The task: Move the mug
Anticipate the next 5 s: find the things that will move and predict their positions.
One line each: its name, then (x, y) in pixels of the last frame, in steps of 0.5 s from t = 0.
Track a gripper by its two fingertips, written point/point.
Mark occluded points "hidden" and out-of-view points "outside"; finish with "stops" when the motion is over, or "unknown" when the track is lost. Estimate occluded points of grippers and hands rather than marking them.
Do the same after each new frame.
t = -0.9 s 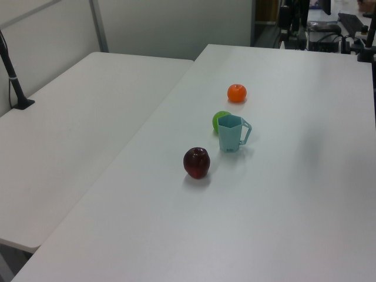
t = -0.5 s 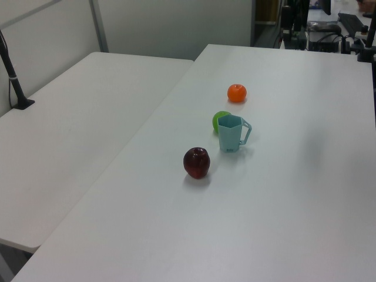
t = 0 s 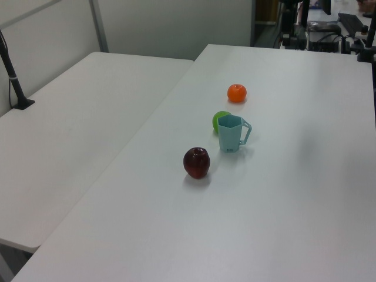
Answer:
teal hexagonal mug: (232, 133) (232, 133) (232, 133) (232, 133) (232, 133) (230, 133) (228, 127) (228, 100) (233, 77) (241, 77) (240, 92)
gripper: (290, 37)/(286, 45) (274, 67)/(276, 77) (259, 93)/(263, 105) (253, 115)/(258, 127) (252, 127)/(255, 135) (249, 131)/(251, 135) (249, 131)/(250, 135) (248, 103)/(248, 106) (252, 82)/(251, 85) (260, 81)/(258, 84) (259, 96)/(258, 100)

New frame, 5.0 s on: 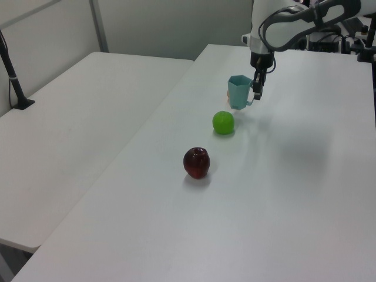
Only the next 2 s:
teal hexagonal mug: (240, 92) (241, 98) stops
gripper: (259, 96)/(258, 99) (260, 102)/(259, 105) (261, 104)/(260, 107) (262, 98)/(258, 108) (263, 73)/(255, 83)

